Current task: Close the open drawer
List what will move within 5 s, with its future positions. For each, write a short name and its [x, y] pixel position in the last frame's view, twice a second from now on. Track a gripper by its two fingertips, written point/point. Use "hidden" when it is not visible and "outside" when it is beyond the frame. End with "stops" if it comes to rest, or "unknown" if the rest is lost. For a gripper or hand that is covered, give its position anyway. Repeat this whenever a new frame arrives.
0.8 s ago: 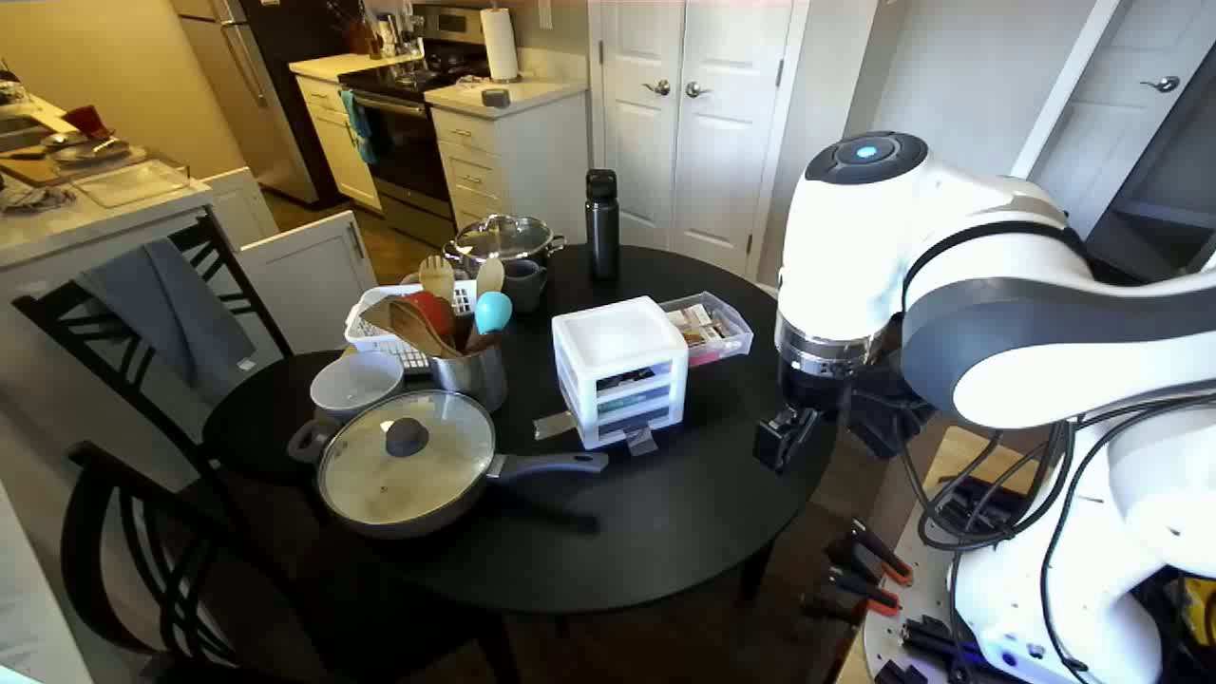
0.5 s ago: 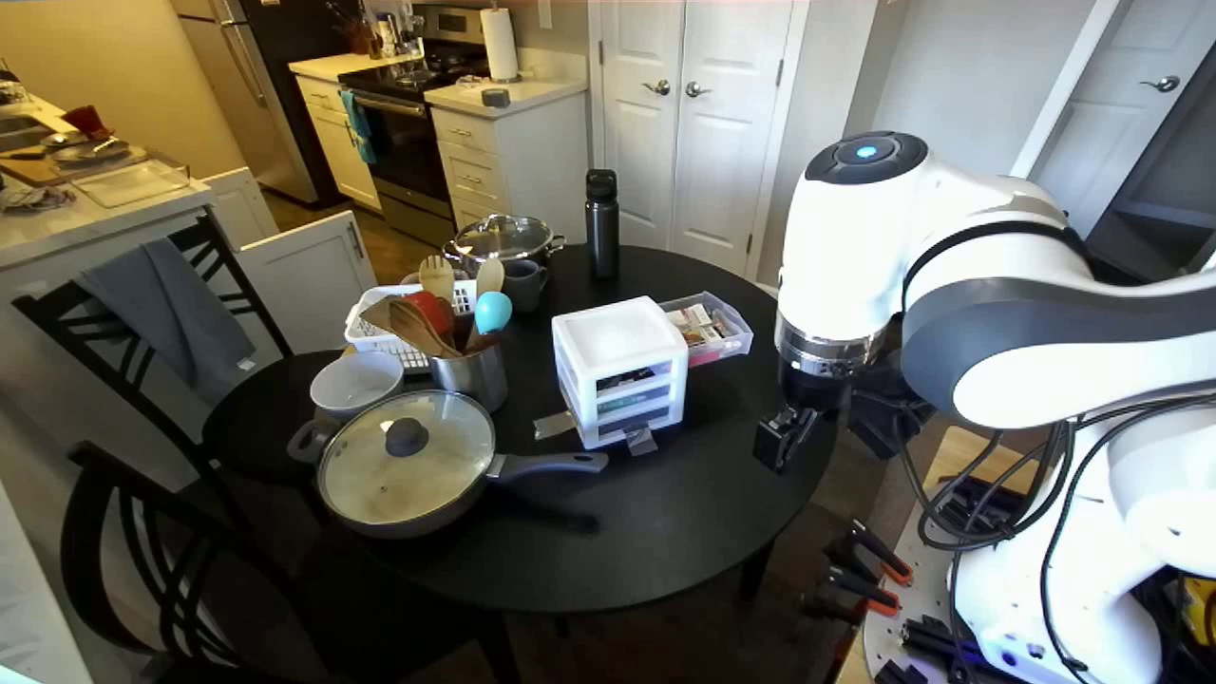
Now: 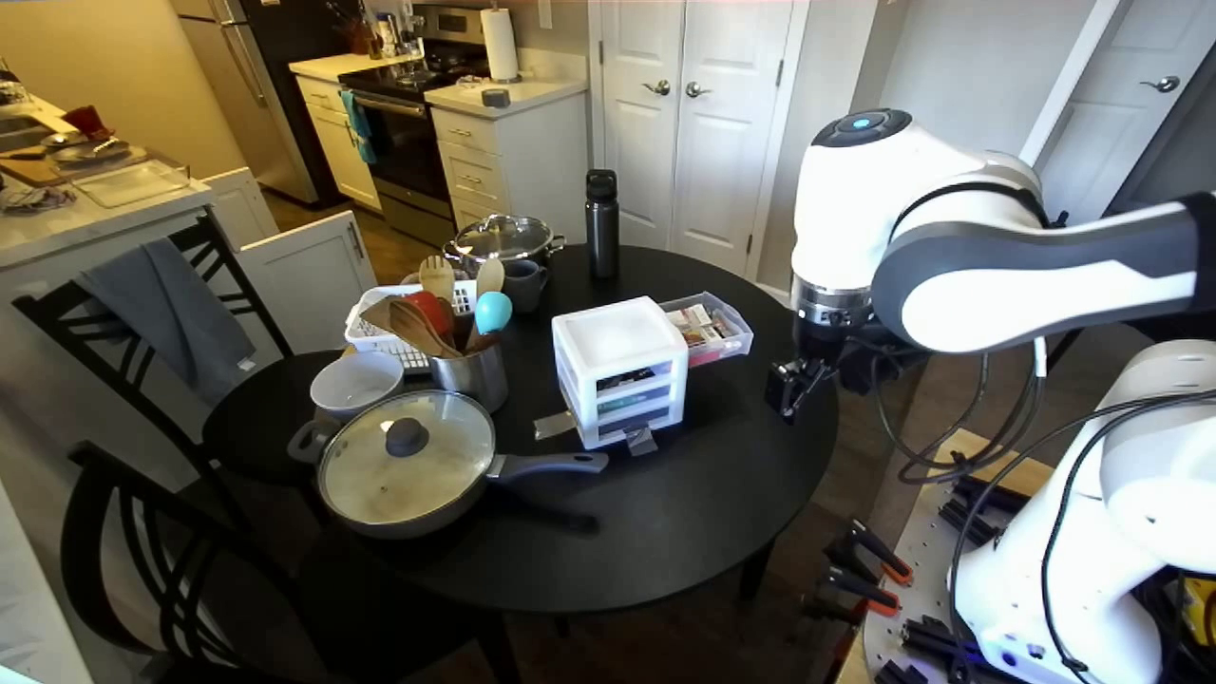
clear plastic drawer: [703, 331] [703, 331] [703, 331] [703, 331] [703, 331] [703, 331] [703, 331] [699, 331] [689, 334] [661, 340] [651, 343]
gripper: [847, 386]/[792, 416] [865, 346]/[806, 356] [838, 347]/[782, 354] [840, 347]/[785, 354] [851, 303]/[799, 316] [832, 309]/[795, 322] [808, 323]/[795, 327] [765, 327]/[763, 327] [745, 328]/[744, 328] [712, 327]/[710, 327] [705, 332]/[703, 332]

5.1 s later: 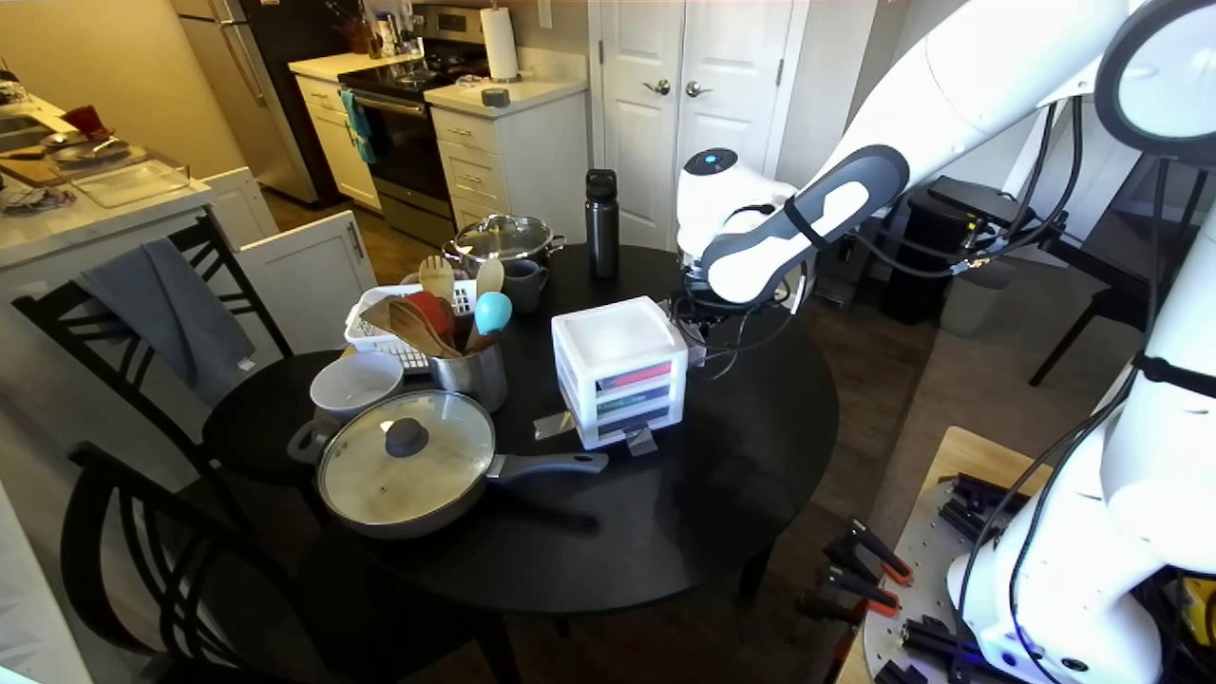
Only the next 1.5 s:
clear plastic drawer: [650, 344] [629, 349] stops
gripper: [705, 333]/[703, 333] [684, 338]/[682, 338] [695, 321]/[693, 320] [707, 294]/[705, 294]

